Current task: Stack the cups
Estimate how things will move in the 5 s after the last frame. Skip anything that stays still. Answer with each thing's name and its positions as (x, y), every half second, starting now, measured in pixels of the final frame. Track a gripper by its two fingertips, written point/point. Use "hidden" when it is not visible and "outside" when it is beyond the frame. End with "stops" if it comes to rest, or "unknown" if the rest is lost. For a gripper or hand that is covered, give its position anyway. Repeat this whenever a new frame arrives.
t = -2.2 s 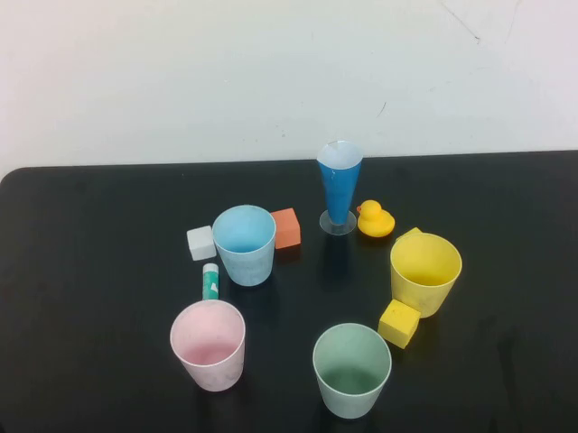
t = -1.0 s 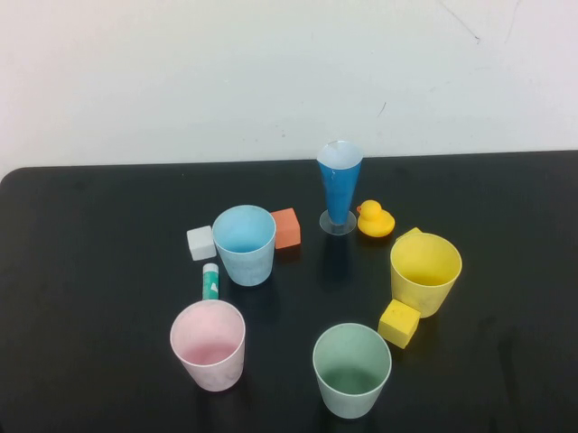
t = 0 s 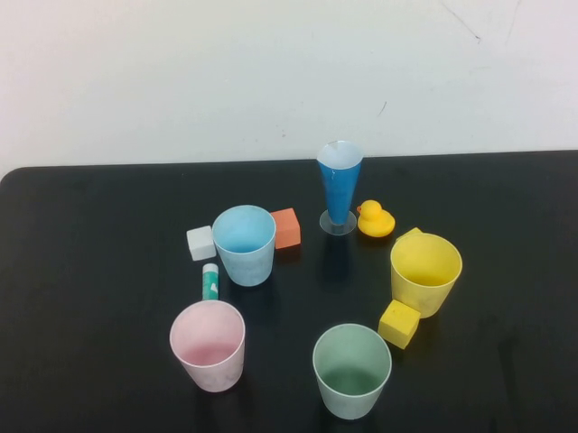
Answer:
pink cup: (209, 345) (209, 345) (209, 345) (209, 345) (228, 298) (241, 258) (242, 243) stops
green cup: (351, 370) (351, 370) (351, 370) (351, 370) (351, 370) (351, 370) (351, 370) (351, 370) (351, 370) (351, 370) (348, 356)
robot's left gripper: outside outside (144, 311)/(163, 320) (180, 303)/(215, 323) (206, 313)/(209, 314) (226, 164)/(228, 164) (223, 185)/(241, 194) (173, 54)/(174, 54) (66, 206)/(67, 206) (1, 325)/(2, 325) outside
robot's right gripper: outside outside outside outside outside outside outside (552, 408)/(552, 408) (392, 365)/(394, 352) (339, 349)/(342, 315) (347, 350)/(347, 344)

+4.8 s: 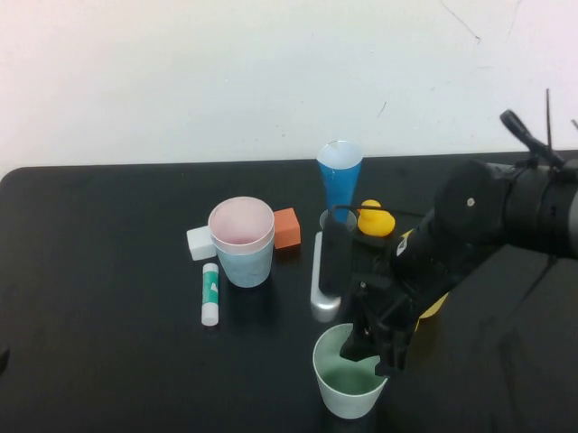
pink cup: (243, 239) (243, 239) (243, 239) (243, 239) (243, 239) (243, 239) (249, 240) (255, 240) (243, 240) stops
green cup: (351, 370) (342, 336) (428, 222) (427, 248) (429, 267) (410, 242) (323, 220) (263, 218) (239, 219) stops
yellow cup: (424, 274) (424, 274) (424, 274) (424, 274) (427, 277) (406, 253) (317, 230) (259, 228) (241, 229) stops
robot's left gripper: outside outside outside outside (6, 358)/(7, 359) (7, 355)/(8, 355) (7, 353)/(8, 353) (7, 353)/(8, 353) (11, 357)/(11, 358) outside outside
robot's right gripper: (345, 357)/(346, 330) (332, 316)/(332, 313) (427, 200)/(428, 198) (430, 231)/(432, 228) (416, 261)/(426, 242) (395, 245)/(398, 240) (253, 180)/(256, 173) (252, 208)/(257, 194) (247, 202)/(255, 182) (357, 50)/(359, 43) (565, 172)/(568, 166)

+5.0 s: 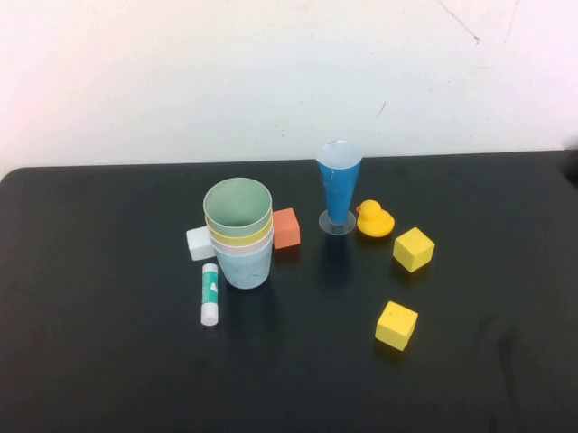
robot's right gripper: (565, 172)/(568, 166) outside outside outside outside outside outside outside outside outside outside

